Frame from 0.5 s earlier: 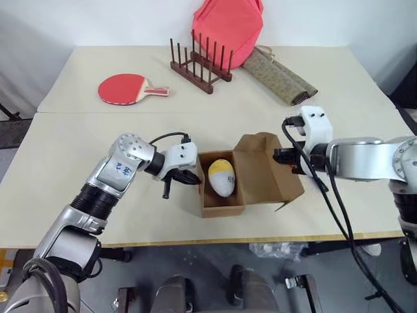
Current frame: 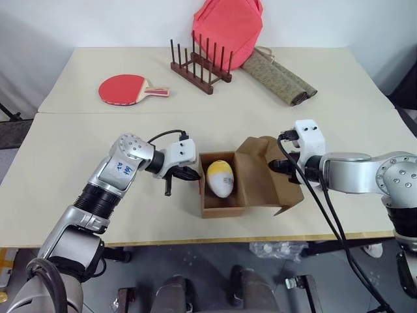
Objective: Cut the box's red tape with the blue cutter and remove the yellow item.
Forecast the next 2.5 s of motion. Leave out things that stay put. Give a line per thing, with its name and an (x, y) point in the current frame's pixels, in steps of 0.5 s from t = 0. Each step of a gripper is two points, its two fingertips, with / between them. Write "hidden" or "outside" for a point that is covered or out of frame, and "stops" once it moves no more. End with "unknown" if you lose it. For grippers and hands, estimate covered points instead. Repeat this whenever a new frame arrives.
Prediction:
brown cardboard box: (249, 178) (257, 175) (258, 177) (256, 184) stops
yellow and white egg-shaped toy: (220, 178) (218, 178) (217, 179) (217, 178) (211, 151) (165, 104)
left gripper: (201, 177)/(198, 173) (195, 159)/(191, 136) (223, 170)/(230, 144) (222, 183)/(228, 170) (220, 149)/(220, 142) (173, 98)/(169, 91)
right gripper: (268, 165)/(272, 162) (288, 156)/(314, 145) (299, 156)/(323, 136) (300, 161)/(324, 137) (294, 159)/(313, 131) (285, 150)/(298, 116)

